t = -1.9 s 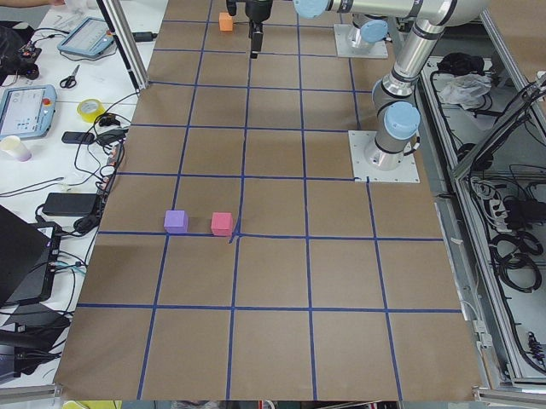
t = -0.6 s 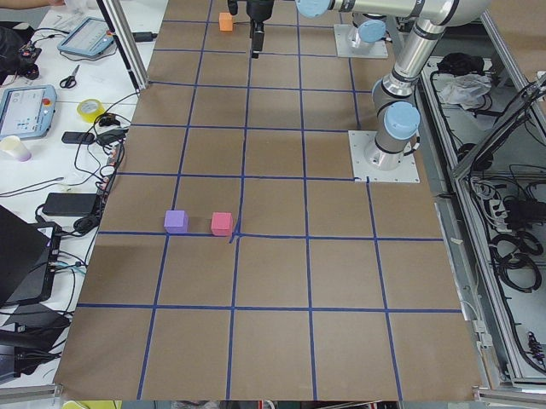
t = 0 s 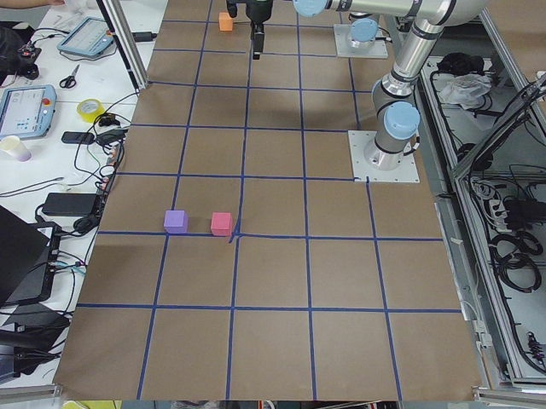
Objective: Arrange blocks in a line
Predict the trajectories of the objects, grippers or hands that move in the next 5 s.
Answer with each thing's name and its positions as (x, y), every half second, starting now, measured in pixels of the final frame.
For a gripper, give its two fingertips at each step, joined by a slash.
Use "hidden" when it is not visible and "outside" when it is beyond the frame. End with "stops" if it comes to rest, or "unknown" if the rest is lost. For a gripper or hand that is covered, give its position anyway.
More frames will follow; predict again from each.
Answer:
orange cube: (226, 22) (226, 22) (226, 22) (226, 23) (224, 28) (224, 36) (227, 54) (230, 72) (233, 86) stops
robot's left gripper: (256, 60)/(254, 42) (258, 57)/(256, 39) (258, 54)/(256, 36) (260, 55)/(258, 37) (260, 55)/(258, 37) (259, 56)/(257, 38) (258, 56)/(256, 37) (258, 56)/(256, 37) (258, 56)/(256, 38) (258, 58)/(256, 40) (239, 65)/(238, 47)
robot's right gripper: outside (221, 20)/(223, 10) (224, 26)/(226, 16) (224, 28)/(226, 20) (223, 28)/(225, 22) (221, 44)/(223, 38) (227, 77)/(231, 70) (229, 90)/(232, 83) (230, 91)/(233, 84) (228, 79)/(232, 67) (229, 26)/(232, 16)

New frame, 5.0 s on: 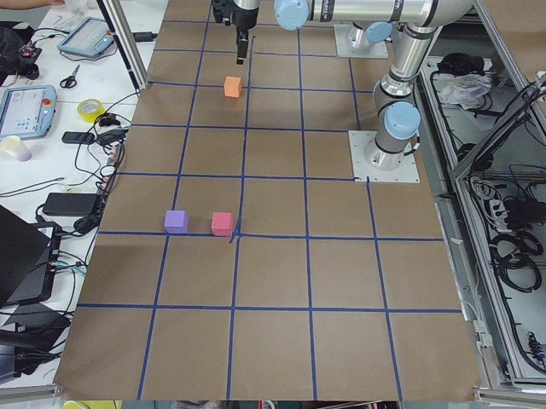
orange cube: (233, 86) (233, 86) (233, 86) (233, 86) (232, 87) (231, 88) (222, 89) (214, 116) (208, 159) (204, 194) (199, 208)
robot's left gripper: (239, 65)/(238, 47) (222, 72)/(223, 56) (223, 83)/(225, 69) (225, 89)/(228, 75) (229, 93)/(233, 79) (233, 94)/(235, 86) (227, 90)/(227, 83) (211, 114)/(208, 106) (210, 158)/(207, 149) (208, 203)/(206, 191) (196, 219)/(195, 207)
robot's right gripper: (229, 26)/(232, 16) outside outside outside outside stops

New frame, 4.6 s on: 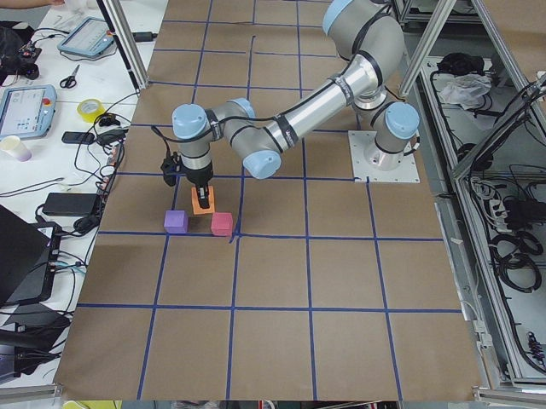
orange cube: (203, 200) (198, 209) (194, 218) (196, 218) (198, 219) (199, 220) stops
robot's left gripper: (206, 207)/(204, 195) (195, 221)/(194, 208) (196, 225)/(196, 212) (199, 224)/(200, 212) (201, 225)/(201, 212) (200, 227)/(201, 214) (200, 228)/(202, 215) stops

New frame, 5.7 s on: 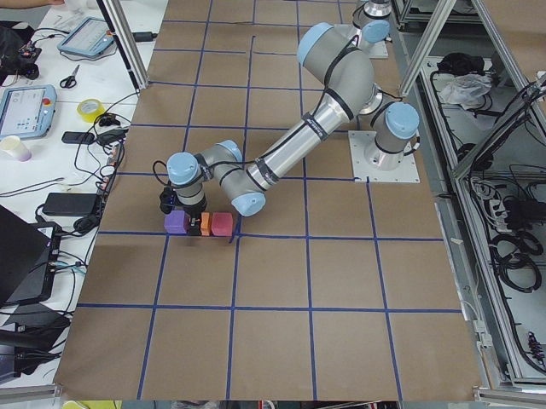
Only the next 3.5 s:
robot's left gripper: (199, 233)/(202, 211) (203, 202)/(206, 179) (213, 136)/(216, 116) (231, 77)/(235, 60) (244, 54)/(249, 38) (251, 53)/(253, 36) (258, 55)/(259, 39) (260, 55)/(259, 40)

